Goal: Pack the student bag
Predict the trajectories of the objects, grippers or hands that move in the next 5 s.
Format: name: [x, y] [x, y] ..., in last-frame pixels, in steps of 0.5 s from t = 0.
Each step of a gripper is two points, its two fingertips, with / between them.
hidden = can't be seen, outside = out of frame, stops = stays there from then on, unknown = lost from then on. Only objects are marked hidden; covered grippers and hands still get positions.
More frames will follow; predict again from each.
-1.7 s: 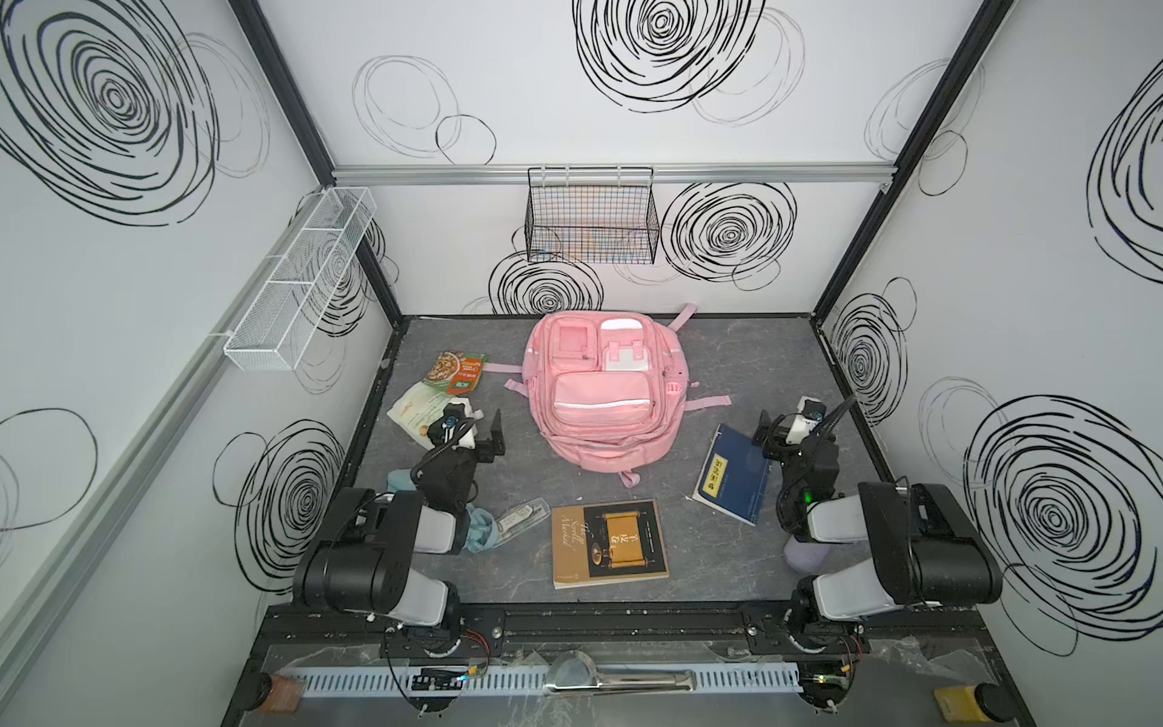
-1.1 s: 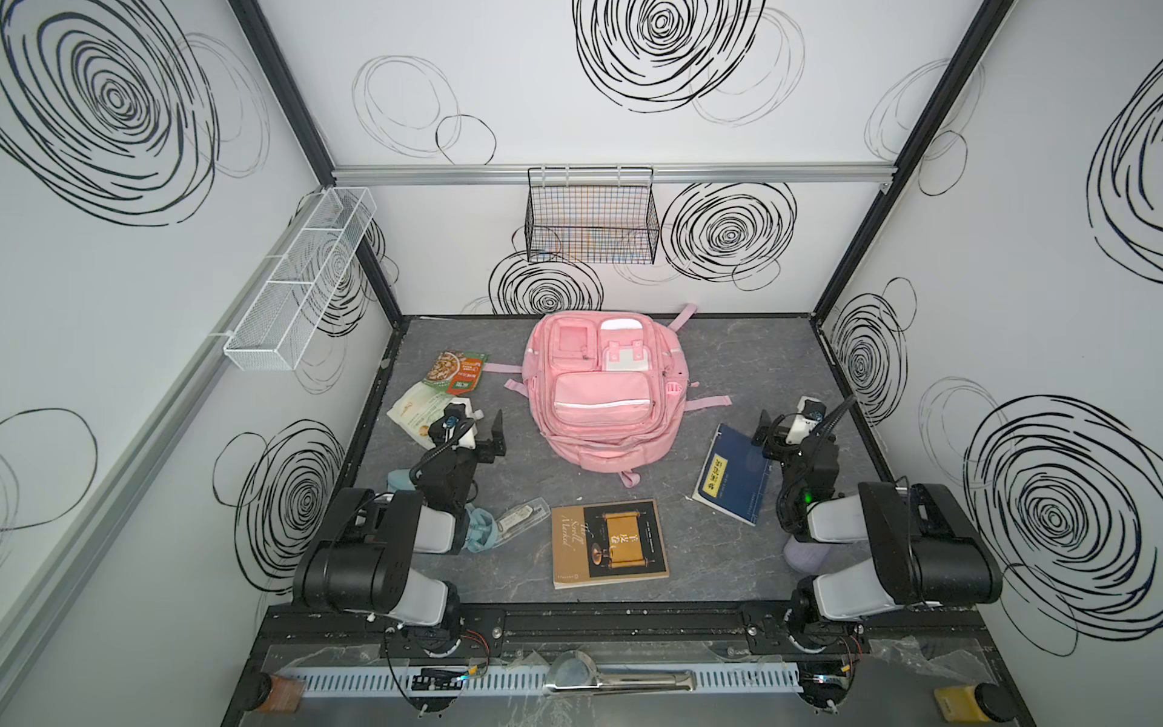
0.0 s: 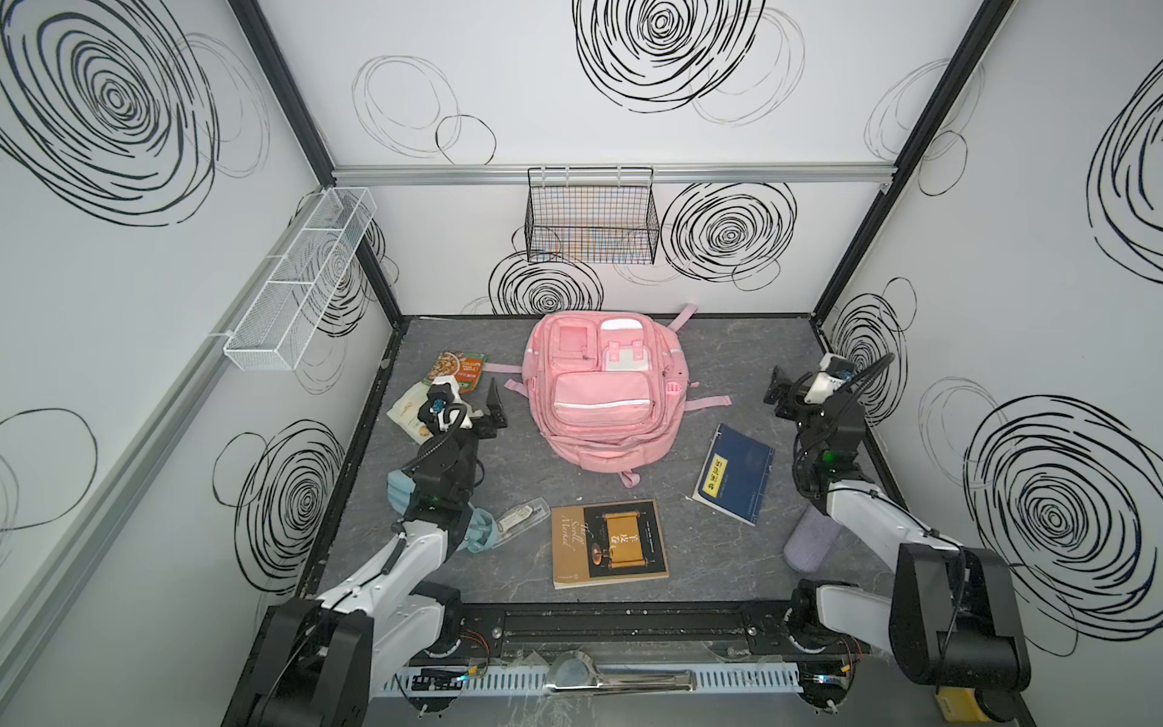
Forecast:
robot's left gripper: [448, 386]/[494, 382] [530, 358]/[576, 377] [547, 380]/[584, 401] [587, 381]/[619, 405] [620, 385]/[648, 407] [636, 381]/[663, 401] [638, 396]/[664, 413] [636, 386]/[662, 403] [644, 397]/[648, 399] [628, 381]/[648, 393] [632, 415]/[648, 429]
robot's right gripper: [774, 368]/[817, 378] [699, 381]/[729, 378] [703, 385]/[731, 384] [709, 383]/[736, 383] [710, 381]/[734, 385] [714, 388]/[739, 392] [718, 389]/[743, 394] [711, 398]/[736, 403] [708, 401]/[732, 406] [710, 383]/[737, 387] [711, 387]/[738, 392]

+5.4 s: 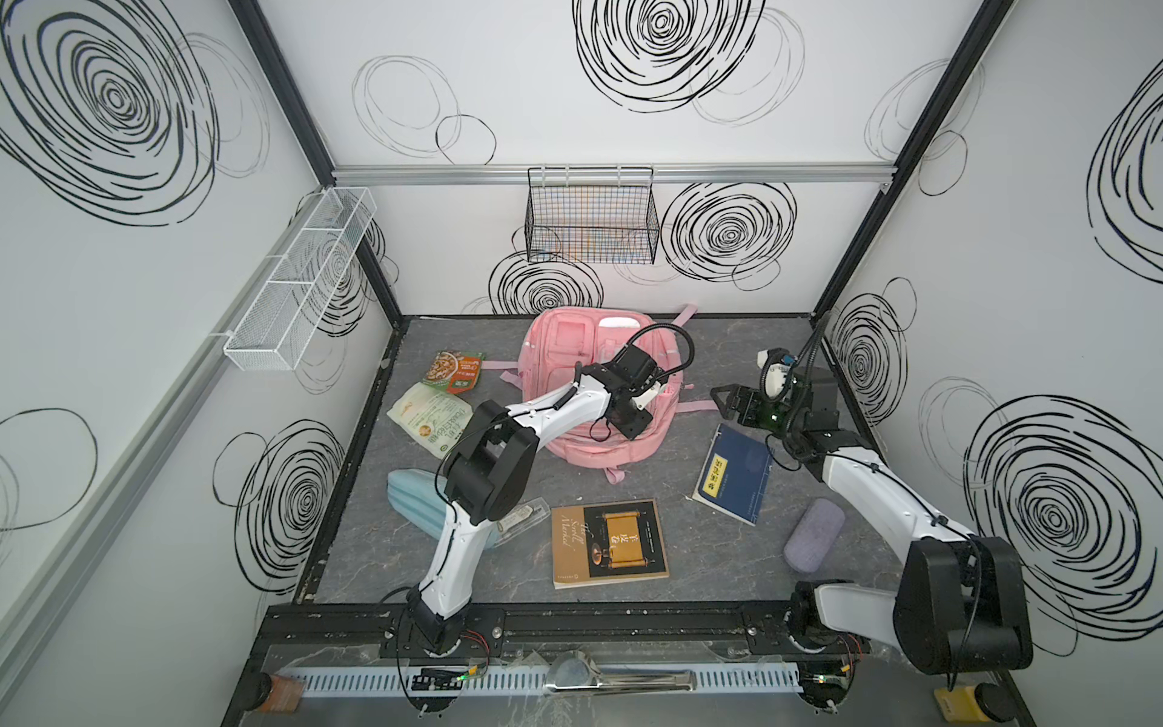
robot's left gripper: [631, 419]/[644, 431] [619, 416]/[639, 432] [617, 414]/[634, 430] [628, 418]/[631, 421] [627, 407]/[628, 408] [623, 380]/[625, 381] [622, 384]/[624, 386] [623, 373]/[625, 374] stops
robot's right gripper: [710, 391]/[737, 396] [707, 398]/[733, 403] [707, 401]/[733, 406] [706, 401]/[732, 406] [706, 396]/[732, 401] [699, 380]/[721, 378] [689, 386]/[702, 373] [681, 392]/[690, 374] [679, 383]/[685, 364] [677, 389]/[680, 373] [681, 386]/[681, 380]

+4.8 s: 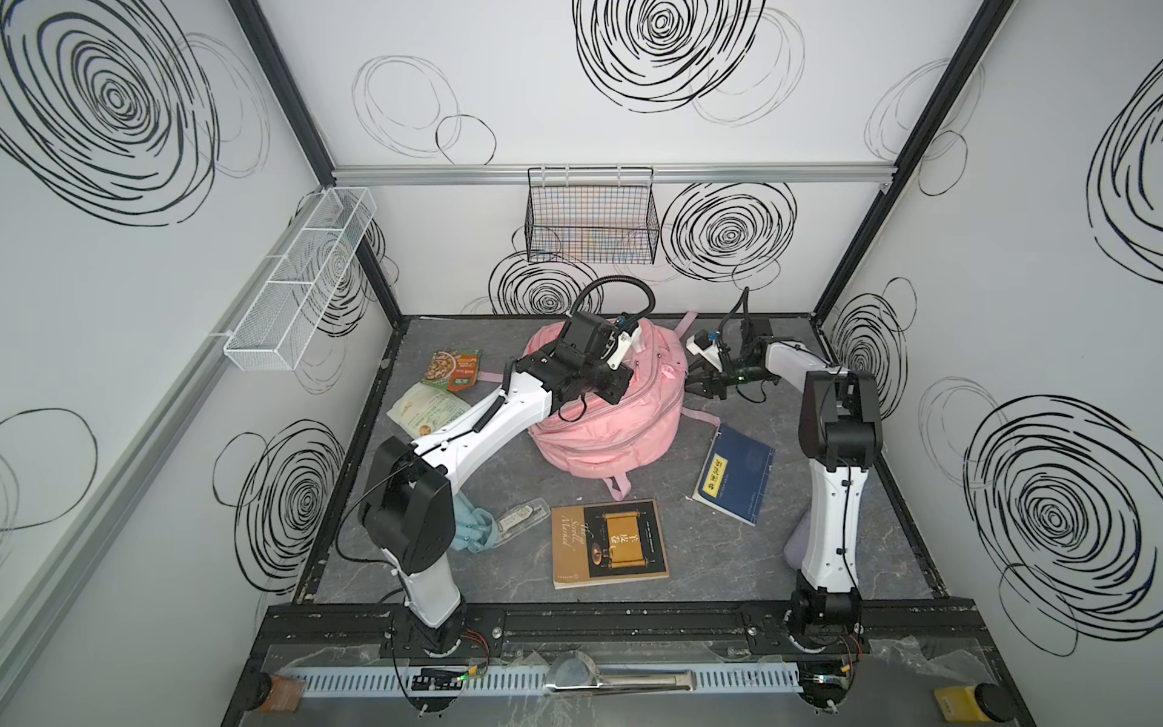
robot's left gripper: [627, 374]/[628, 375] [626, 372]/[628, 373] [629, 363]/[631, 364] [621, 348]/[623, 349] [627, 353]/[629, 353] [632, 355]/[660, 371] [630, 391]/[652, 406] [632, 394]/[655, 414] [638, 398]/[641, 400] [623, 371]/[626, 372] [623, 349]/[623, 349]
robot's right gripper: [678, 386]/[678, 376] [684, 388]/[684, 387] [693, 380]/[693, 380] [675, 400]/[675, 399] [676, 407]/[676, 407] [673, 413]/[673, 412] [672, 415]/[673, 414] [673, 415]/[674, 415] [675, 412]/[676, 411] [673, 404]/[674, 403] [649, 421]/[650, 420]

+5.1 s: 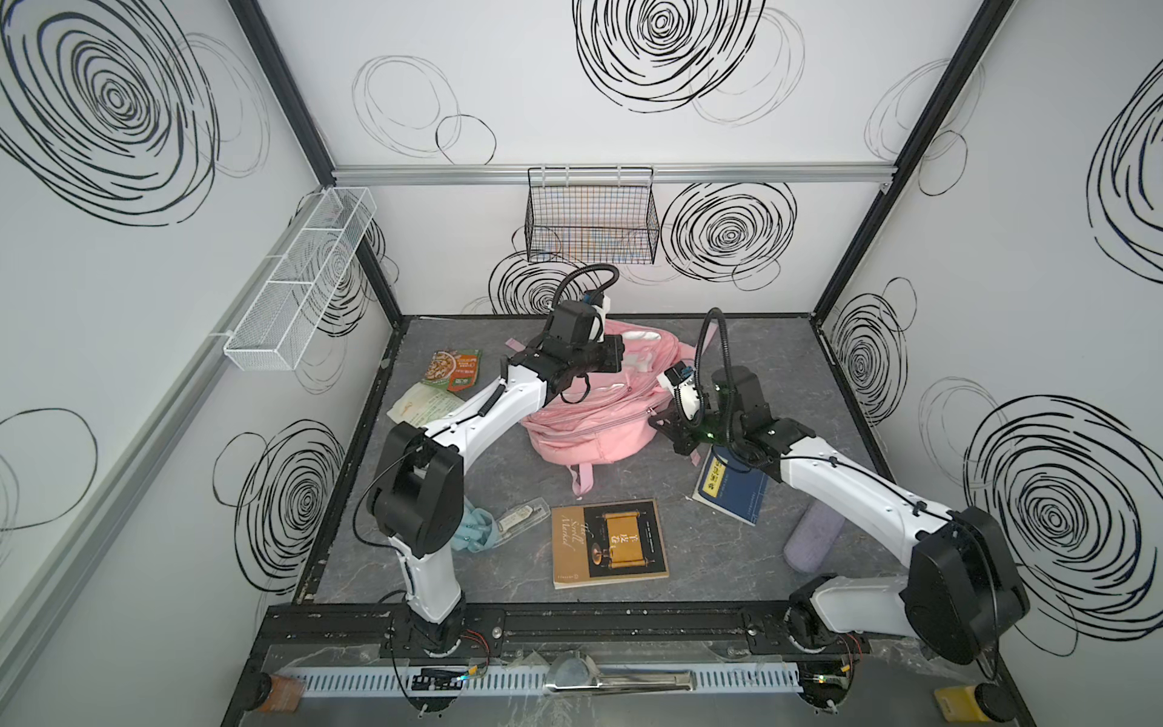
pink backpack: [609, 391] [620, 387] [621, 388] [623, 389] [629, 384] [630, 381] [629, 380] [607, 391] stops
robot's left gripper: [623, 348]/[623, 348] [615, 368]/[636, 378] [644, 402]/[653, 410] [650, 399]/[651, 400] [661, 381]/[661, 381] [666, 364]/[667, 364] [667, 357]/[668, 357] [652, 348]/[653, 348] [655, 328]/[655, 327] [617, 325]/[633, 320] [642, 394]/[662, 403]
robot's right gripper: [649, 420]/[650, 419] [674, 406]/[675, 405] [673, 407]/[674, 406] [677, 404]/[678, 404] [668, 407]/[669, 407] [659, 418]/[660, 417] [663, 415]/[664, 415] [670, 407]/[670, 406] [655, 417]/[656, 416] [663, 433]/[664, 432] [662, 434]/[662, 433]

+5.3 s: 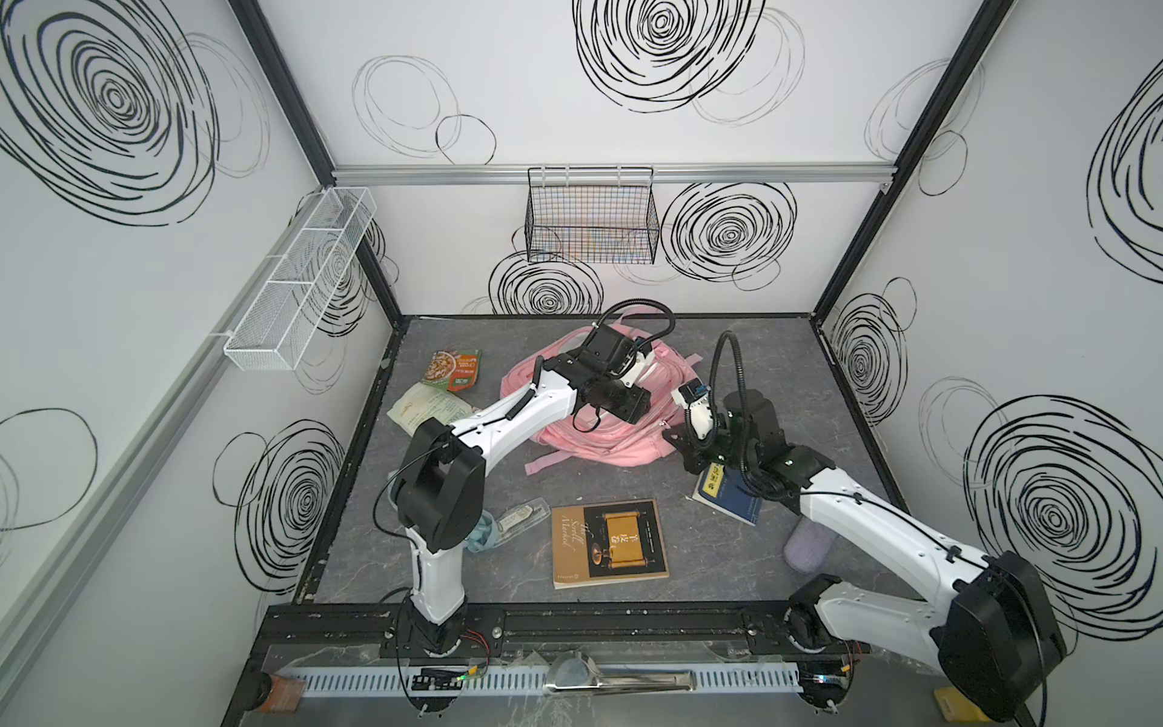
pink backpack: [602, 394] [600, 389] [605, 380] [614, 376] [620, 373] [625, 372] [629, 371] [621, 380] [605, 382] [598, 378] [592, 371]
robot's left gripper: [630, 399]/[651, 410] [634, 395]/[636, 396] [635, 368]/[636, 368] [638, 351]/[640, 350] [632, 346]/[633, 345] [636, 332]/[637, 331] [644, 332]/[645, 331] [642, 344]/[643, 343] [626, 355]/[636, 355] [680, 369]/[698, 372] [710, 469]/[726, 474]
robot's right gripper: [661, 434]/[662, 434] [663, 435]/[663, 434] [633, 444]/[634, 444] [615, 446]/[616, 446] [598, 447]/[599, 447] [603, 443]/[604, 442] [589, 447]/[592, 444] [598, 490]/[612, 471] [687, 439]/[713, 439] [759, 445]/[787, 464] [746, 461]/[769, 481]

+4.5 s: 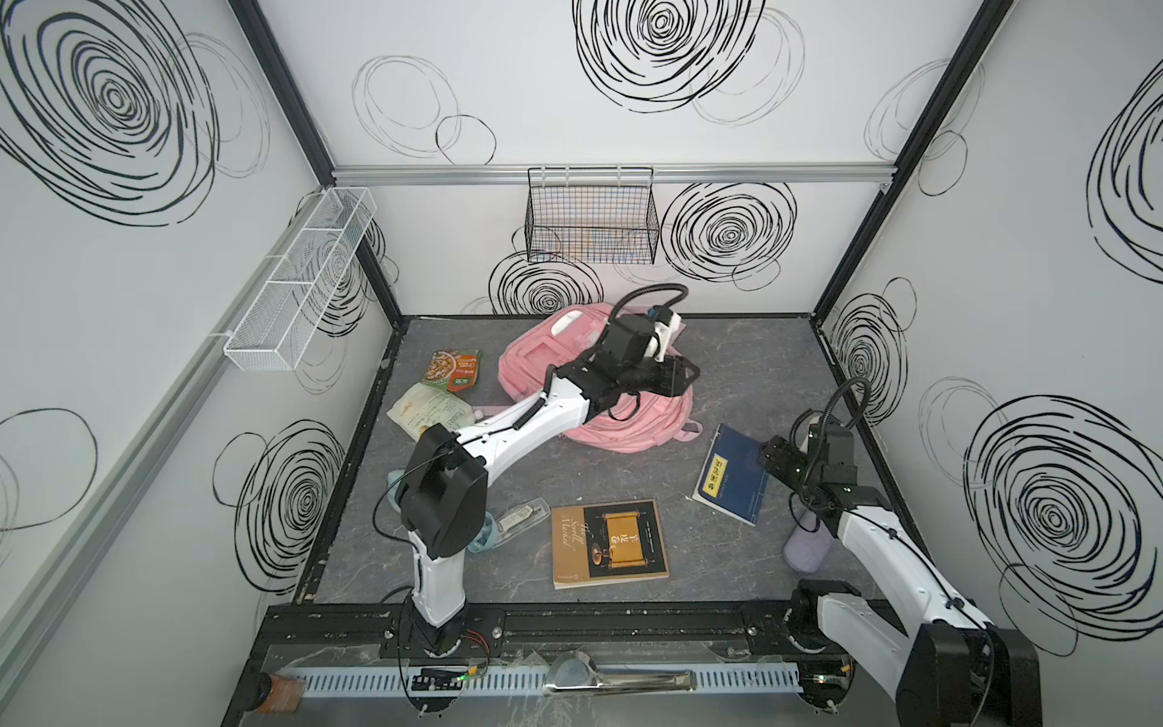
blue book with yellow label: [732, 474] [732, 474] [729, 471] [724, 467] [720, 465] [742, 435] [749, 424] [744, 415] [737, 400] [725, 381] [689, 389]
robot's left gripper: [680, 369]/[698, 372] [710, 469]/[726, 473] [707, 470]/[720, 473] [709, 465]/[720, 467] [711, 463]/[721, 465] [692, 385]/[709, 390] [643, 395]/[663, 403] [633, 383]/[654, 395] [637, 390]/[638, 391] [629, 348]/[630, 348] [645, 359]/[646, 359]
robot's right gripper: [759, 445]/[787, 464] [746, 461]/[769, 481] [737, 465]/[756, 482] [735, 458]/[744, 468] [730, 475]/[731, 476] [752, 443]/[754, 444] [757, 433]/[759, 434] [748, 435]/[750, 436] [747, 415]/[748, 416] [737, 392]/[738, 393] [687, 401]/[687, 402]

